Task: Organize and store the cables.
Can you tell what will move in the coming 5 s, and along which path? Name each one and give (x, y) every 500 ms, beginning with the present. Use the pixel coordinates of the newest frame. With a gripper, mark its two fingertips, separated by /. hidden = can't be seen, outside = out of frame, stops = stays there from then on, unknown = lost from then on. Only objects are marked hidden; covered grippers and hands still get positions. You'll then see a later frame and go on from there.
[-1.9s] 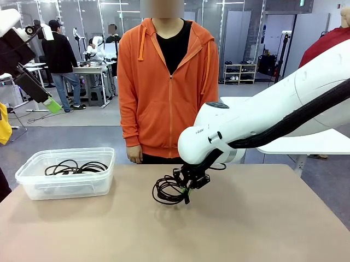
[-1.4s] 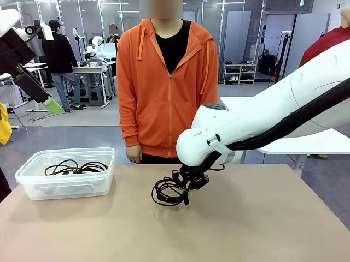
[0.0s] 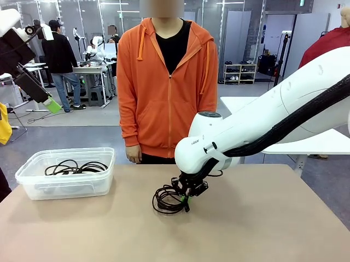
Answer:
robot's left gripper: (56, 110)/(49, 99) (56, 110)/(49, 99) (56, 110)/(49, 99) (56, 110)/(49, 99) (56, 110)/(49, 99) (56, 110)/(49, 99) (56, 110)/(49, 99) (56, 110)/(49, 99) (68, 119)/(59, 108) (118, 139)/(106, 130) (158, 153)/(142, 143)
robot's right gripper: (186, 202)/(181, 201) (194, 201)/(175, 198) (198, 195)/(176, 192) (222, 175)/(199, 175) (257, 156)/(240, 159) (295, 149)/(283, 156) (317, 146)/(307, 153) stops

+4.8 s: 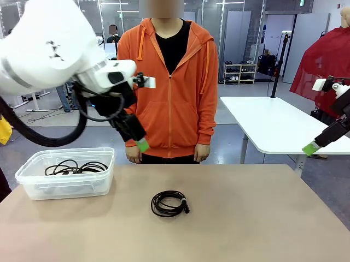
robot's left gripper: (141, 147)/(127, 137) (176, 168)/(158, 158) (184, 186)/(164, 177) (185, 190)/(166, 181) (185, 190)/(165, 181) (196, 203)/(173, 196) (200, 206)/(175, 202) (198, 205)/(173, 202) (197, 201)/(173, 198) (197, 199)/(173, 196) (196, 197)/(173, 195)

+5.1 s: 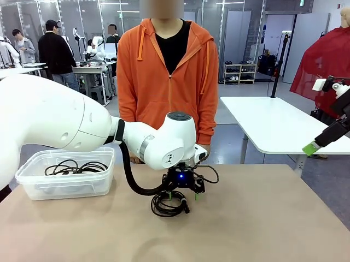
coiled black cable with white tie: (170, 204) (170, 204) (169, 203) (168, 201) (168, 196) (166, 180) (165, 171) (162, 167) (147, 155) (119, 144) (97, 144)
robot's left gripper: (196, 197)/(173, 195) (196, 198)/(173, 197) (186, 199)/(183, 199) (186, 200)/(181, 199) (187, 198)/(183, 198) (182, 173)/(178, 173) (183, 171)/(179, 170) (183, 171)/(179, 170) (170, 153)/(166, 153) (140, 145)/(136, 145) (116, 146)/(113, 145)

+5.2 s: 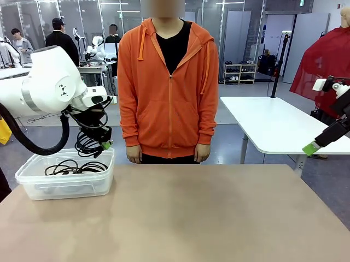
coiled black cable with white tie: (90, 144) (87, 150) (84, 158) (87, 165) (90, 167) stops
robot's left gripper: (109, 147)/(106, 146) (102, 151)/(99, 151) (102, 160)/(99, 160) (102, 166)/(93, 164) (104, 161)/(90, 158) (105, 155)/(87, 153) stops

